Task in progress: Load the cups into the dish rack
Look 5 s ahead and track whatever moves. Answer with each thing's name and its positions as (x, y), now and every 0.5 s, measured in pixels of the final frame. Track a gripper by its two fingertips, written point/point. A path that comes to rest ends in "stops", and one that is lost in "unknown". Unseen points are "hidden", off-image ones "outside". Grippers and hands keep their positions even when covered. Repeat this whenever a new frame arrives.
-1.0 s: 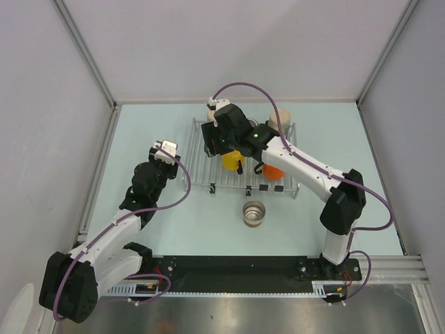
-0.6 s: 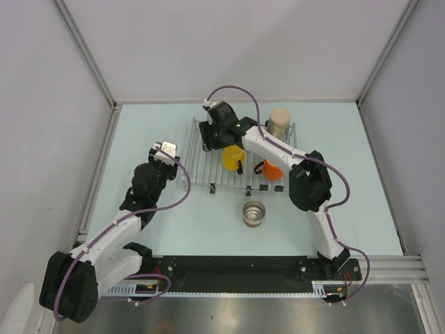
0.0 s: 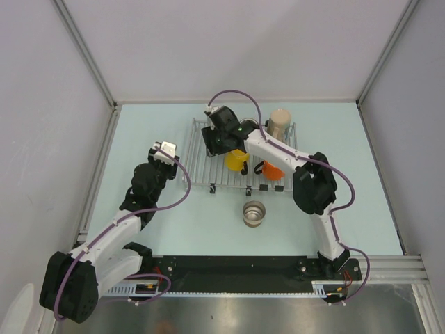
cream cup with brown band: (254, 214) (254, 214) (254, 214) (254, 214) hidden (253, 214) (229, 195) (216, 188) (208, 186) (205, 184) (198, 184)
robot's left gripper: (163, 152)/(175, 156) (164, 152)/(175, 156) (164, 152)/(175, 156) (164, 152)/(175, 156) (164, 152)/(176, 156) (161, 153)/(179, 159) (180, 147)/(197, 163) (205, 185)/(203, 203) (206, 190)/(201, 208) (198, 180)/(196, 193) (193, 182)/(192, 194)
robot's right gripper: (209, 154)/(220, 150) (209, 151)/(223, 145) (226, 191)/(242, 181) (247, 217)/(262, 208) (241, 221)/(252, 214) (242, 213)/(242, 213) (230, 189)/(230, 189) (225, 185)/(225, 185) (218, 184)/(218, 184) (214, 182)/(214, 182) (205, 184)/(205, 184)

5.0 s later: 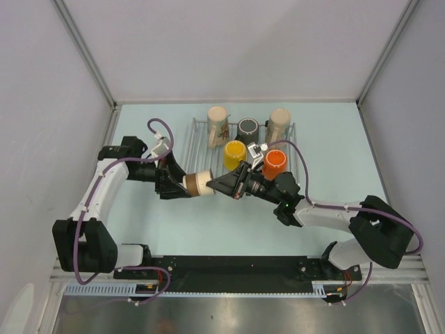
cream cup with brown band: (199, 184) (193, 184) (189, 181) (187, 180) (192, 177) (199, 153) (203, 154) (206, 164) stops
robot's left gripper: (193, 182)/(192, 194) (187, 182)/(188, 193) (181, 173)/(183, 186) (180, 168)/(182, 184) (181, 161)/(184, 174) (189, 140)/(202, 151) (194, 145)/(208, 155) (200, 157)/(212, 168) (199, 155)/(215, 169) (192, 142)/(211, 157) (182, 143)/(202, 157)
robot's right gripper: (207, 183)/(207, 183) (201, 185)/(201, 185) (198, 188)/(198, 188) (199, 205)/(201, 202) (221, 191)/(226, 181) (234, 197)/(242, 187) (244, 194)/(255, 185) (244, 193)/(256, 188) (242, 192)/(254, 187) (244, 192)/(259, 187) (257, 185)/(278, 182)

